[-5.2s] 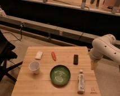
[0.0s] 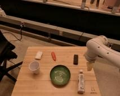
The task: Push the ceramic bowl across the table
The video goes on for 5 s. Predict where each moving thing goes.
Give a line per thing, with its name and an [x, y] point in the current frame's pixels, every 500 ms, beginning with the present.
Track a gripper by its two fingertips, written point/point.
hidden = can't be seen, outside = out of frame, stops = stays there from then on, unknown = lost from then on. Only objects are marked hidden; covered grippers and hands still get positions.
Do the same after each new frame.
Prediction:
robot's right gripper: [88, 71]/[84, 58] [88, 71]/[84, 58] [87, 71]/[83, 58] [83, 72]/[78, 59] [80, 76]/[75, 63] [79, 75]/[74, 65] [76, 73]/[74, 69] [76, 73]/[75, 69] [76, 73]/[74, 70] [74, 74]/[73, 70] [73, 74]/[72, 71]

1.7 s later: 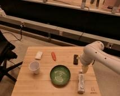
green ceramic bowl: [60, 75] [60, 75] [60, 75] [60, 75] [60, 75] [60, 75] [60, 75] [60, 75] [60, 76] [58, 76] [57, 76]
robot's right gripper: [83, 74]/[77, 61] [79, 77]/[73, 64] [78, 73]/[75, 66] [76, 73]/[75, 69] [75, 73]/[74, 70] [75, 73]/[74, 70] [74, 74]/[73, 70] [73, 74]/[71, 71] [71, 74]/[70, 71] [70, 74]/[68, 71] [68, 74]/[66, 70]

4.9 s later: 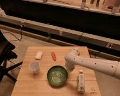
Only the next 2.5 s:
green ceramic bowl: [57, 76] [56, 76] [54, 77] [52, 77] stops
robot's right gripper: [68, 74]/[67, 70] [67, 73]/[65, 70] [65, 73]/[63, 70] [63, 73]/[62, 70] stops

